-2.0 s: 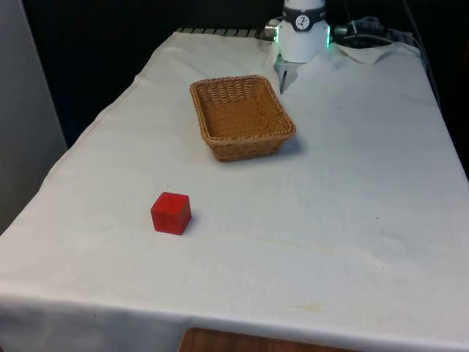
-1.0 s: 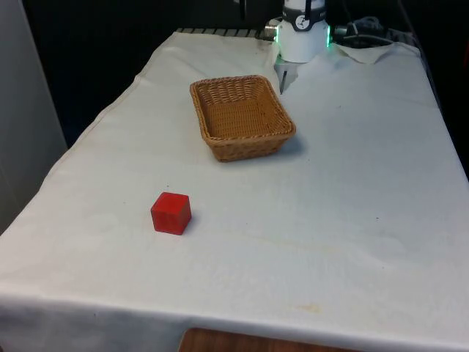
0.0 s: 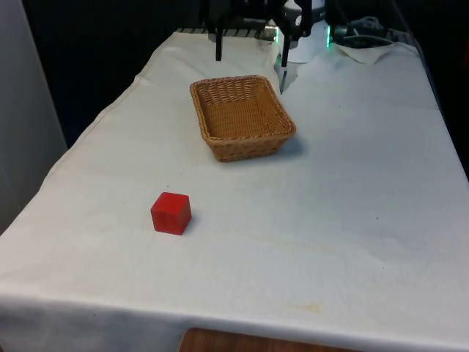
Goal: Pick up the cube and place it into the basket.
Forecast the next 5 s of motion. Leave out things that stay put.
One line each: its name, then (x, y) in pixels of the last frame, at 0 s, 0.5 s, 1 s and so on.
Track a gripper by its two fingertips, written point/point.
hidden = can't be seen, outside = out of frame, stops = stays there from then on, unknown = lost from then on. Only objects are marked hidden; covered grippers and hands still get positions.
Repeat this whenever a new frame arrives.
red cube: (171, 213) (171, 213) (171, 213) (171, 213) (171, 213) (171, 213) (171, 213) (171, 213) (171, 213) (167, 212) (163, 207)
black two-finger gripper: (218, 60)/(284, 66) (207, 74)/(272, 81) (188, 95)/(252, 102) (164, 120)/(227, 127) (145, 145)/(206, 152) (147, 168)/(205, 173) (148, 191)/(204, 195) (146, 204)/(200, 208) (138, 211)/(190, 216) (143, 217)/(183, 221) (145, 212)/(180, 216)

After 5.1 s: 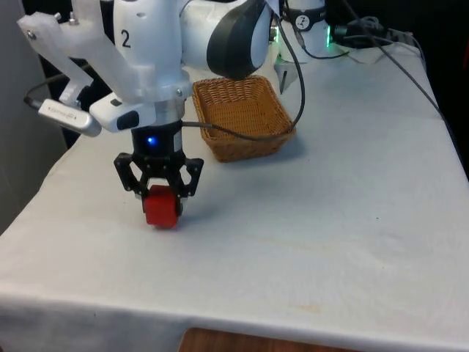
red cube: (162, 206) (166, 180) (174, 155) (185, 134) (197, 114) (209, 97) (221, 80) (231, 84) (237, 95) (238, 99) (239, 103)
black two-finger gripper: (145, 211)/(179, 215) (149, 186)/(183, 189) (157, 161)/(191, 164) (168, 140)/(201, 142) (181, 121)/(214, 122) (193, 104)/(226, 105) (206, 87)/(237, 87) (217, 92)/(245, 91) (224, 101)/(251, 100) (222, 103)/(254, 102) (221, 105)/(257, 104)

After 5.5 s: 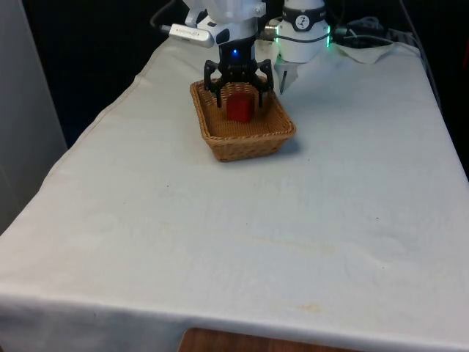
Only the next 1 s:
black two-finger gripper: (219, 106)/(261, 106) (216, 89)/(260, 88) (213, 72)/(259, 70)

